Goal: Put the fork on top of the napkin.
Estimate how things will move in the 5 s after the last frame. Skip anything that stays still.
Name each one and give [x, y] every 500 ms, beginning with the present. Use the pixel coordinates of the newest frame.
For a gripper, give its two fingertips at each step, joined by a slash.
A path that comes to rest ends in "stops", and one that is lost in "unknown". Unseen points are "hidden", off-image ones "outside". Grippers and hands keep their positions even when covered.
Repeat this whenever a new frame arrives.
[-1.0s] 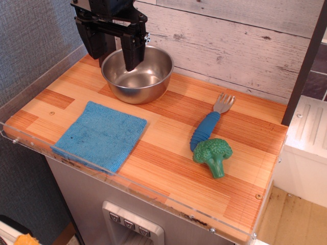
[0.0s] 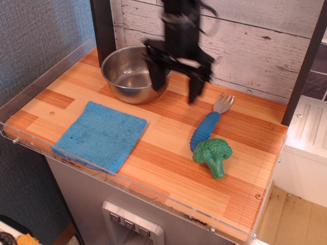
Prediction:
blue-handled fork: [211, 122] [209, 122] [199, 120] [203, 116] [190, 86] [129, 82] [95, 102] [93, 121] [94, 130] [99, 134] [100, 135]
black robot gripper: [158, 89]/[192, 102] [178, 115]/[212, 127] [184, 127]/[216, 139] [190, 123]/[208, 131] [175, 94]/[193, 101] [113, 89]/[132, 96] [77, 111]/[95, 118] [77, 128]/[94, 136] [78, 137]/[96, 146] [81, 129]/[103, 140] [78, 113]/[109, 128]

